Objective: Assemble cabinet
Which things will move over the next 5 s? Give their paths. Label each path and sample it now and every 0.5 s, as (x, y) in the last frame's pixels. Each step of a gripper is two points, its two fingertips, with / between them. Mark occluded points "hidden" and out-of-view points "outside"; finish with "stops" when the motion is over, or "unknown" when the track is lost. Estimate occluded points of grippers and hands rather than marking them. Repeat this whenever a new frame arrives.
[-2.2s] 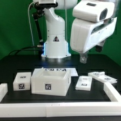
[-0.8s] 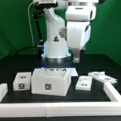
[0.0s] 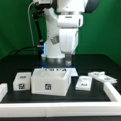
white cabinet body: (52, 82) (52, 82) (52, 82) (52, 82) (52, 82) (52, 82) (51, 82) (51, 82) (55, 85) (59, 89) (63, 92)
gripper: (68, 65)/(71, 60) (67, 67)/(69, 61) (58, 70)/(62, 64) (59, 75)/(63, 69) (60, 79)/(64, 73) (62, 77)/(63, 75) (62, 76)/(62, 76) (62, 76)/(62, 76) (63, 81)/(63, 80) (66, 83)/(66, 82) (70, 85)/(70, 85)

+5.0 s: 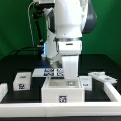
white cabinet body: (63, 92) (77, 92) (92, 92) (91, 93) stops
gripper: (70, 85)/(70, 85) (85, 86)/(85, 85) (96, 85)/(96, 85) (96, 87)/(94, 84) (97, 90)/(94, 82) (96, 73)/(93, 67) (104, 70)/(99, 65) (103, 71)/(96, 67) (107, 73)/(96, 69) (109, 73)/(97, 69) (105, 77)/(95, 72)

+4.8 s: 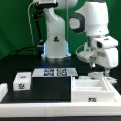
white cabinet door with handle: (102, 78) (102, 77) (100, 76) (98, 75) (94, 69) (93, 69) (93, 69) (93, 71) (93, 72) (95, 72) (95, 72)
gripper: (106, 76)/(95, 71) (104, 77)/(97, 73) (100, 75)/(99, 75) (99, 75)/(98, 74) (93, 67)/(92, 67) (92, 66)/(91, 66) (93, 67)/(92, 66) (91, 69)/(91, 68) (93, 70)/(93, 69) (94, 70)/(94, 69) (93, 70)/(93, 70)

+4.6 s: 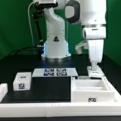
white cabinet door with handle: (95, 72) (94, 72) (94, 73) (93, 73) (94, 74) (95, 76) (96, 78) (97, 80) (100, 84) (101, 85) (100, 85)
gripper: (94, 70)/(94, 69) (93, 70)/(93, 70) (93, 70)/(92, 70) (93, 71)/(92, 70) (93, 72)/(93, 71) (94, 75)/(94, 74) (94, 75)/(94, 74) (96, 78)/(96, 78) (99, 83)/(99, 82) (100, 83)/(99, 82) (98, 83)/(95, 77)

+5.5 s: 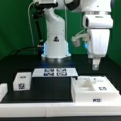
white cabinet door with handle: (84, 83) (84, 83) (84, 83) (84, 83) (84, 83) (85, 82) (84, 80) (82, 75) (80, 73) (78, 70) (78, 72)
gripper: (95, 68)/(91, 63) (88, 66)/(84, 61) (86, 74)/(84, 68) (87, 79)/(85, 73) (86, 82)/(84, 76) (85, 80)/(85, 78) (85, 79)/(85, 78) (82, 72)/(82, 71) (80, 71)/(80, 71) (78, 66)/(78, 66) (80, 71)/(80, 70)

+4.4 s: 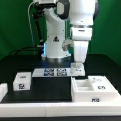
white cabinet door with handle: (78, 69) (78, 71) (79, 73) (79, 73) (79, 73) (80, 73) (80, 75) (81, 78) (83, 81) (84, 84) (84, 84)
gripper: (78, 67)/(78, 66) (80, 71)/(80, 70) (80, 71)/(79, 70) (80, 70)/(80, 69) (80, 70)/(80, 69) (80, 71)/(79, 70) (80, 72)/(80, 71) (81, 76)/(81, 75) (81, 77)/(81, 76) (83, 82)/(83, 81) (85, 83)/(84, 82)

